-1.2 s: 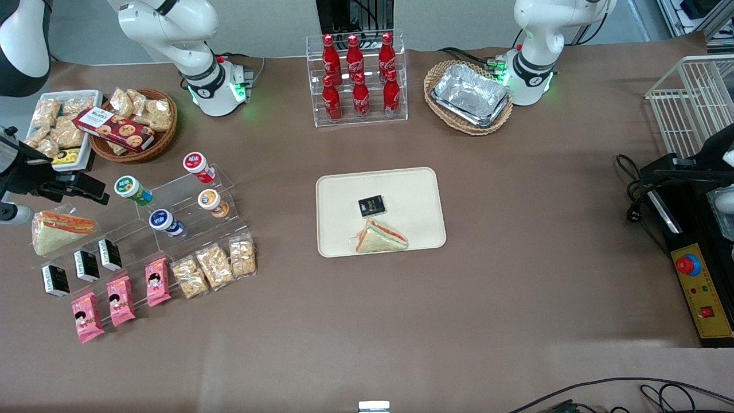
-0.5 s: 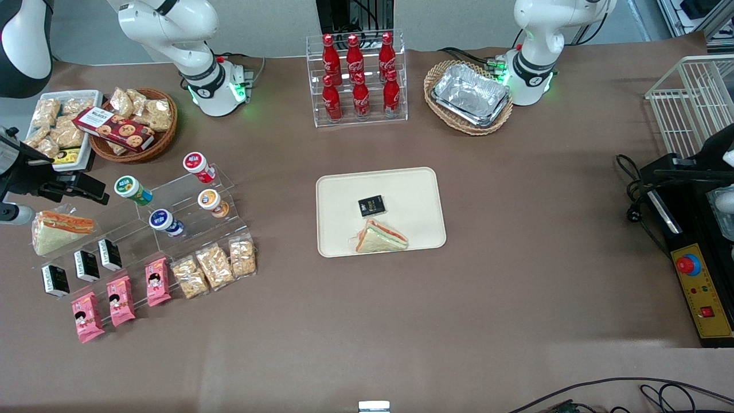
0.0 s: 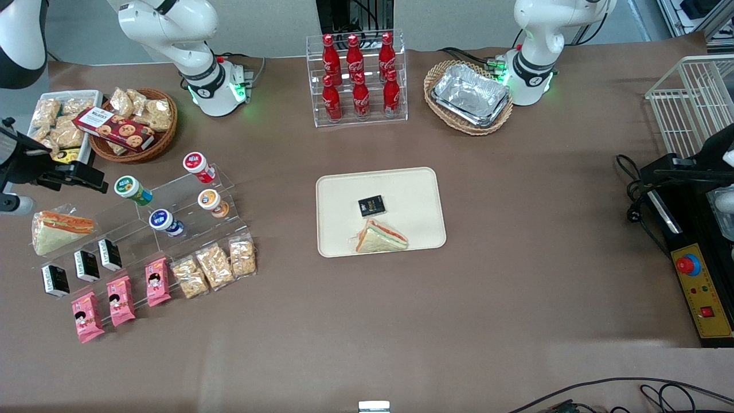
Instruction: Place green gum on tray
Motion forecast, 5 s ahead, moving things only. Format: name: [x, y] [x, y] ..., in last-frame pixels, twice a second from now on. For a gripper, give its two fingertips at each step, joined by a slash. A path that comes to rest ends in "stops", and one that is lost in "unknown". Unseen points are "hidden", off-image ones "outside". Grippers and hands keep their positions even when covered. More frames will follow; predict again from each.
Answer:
green gum bottle: [133, 189] [133, 189] [133, 189] [133, 189] [133, 189] [133, 189] [133, 189] [133, 189] [131, 188] [129, 186] [103, 167]
gripper: [64, 186]/[105, 188] [48, 173]/[90, 172] [60, 151]/[100, 149] [57, 149]/[96, 147] [87, 174]/[122, 172] [102, 193]/[134, 191] [108, 194]/[140, 193] [112, 193]/[140, 192] [118, 192]/[139, 192] [116, 188]/[136, 187] [81, 166]/[105, 165]

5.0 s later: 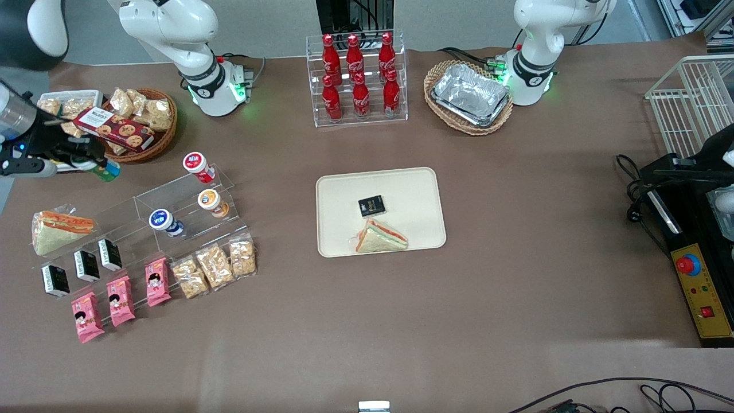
green gum bottle: [101, 165] [186, 145] [264, 161] [308, 173] [318, 181] [327, 188] stops
gripper: [81, 163]/[106, 163] [168, 142]/[192, 144] [265, 159]/[286, 162] [302, 172]/[321, 175] [313, 182]/[331, 185] [319, 189]/[336, 192] [316, 189]/[342, 195] [315, 190]/[343, 196] [260, 192]/[295, 199] [205, 199]/[241, 207] [71, 210]/[111, 214]

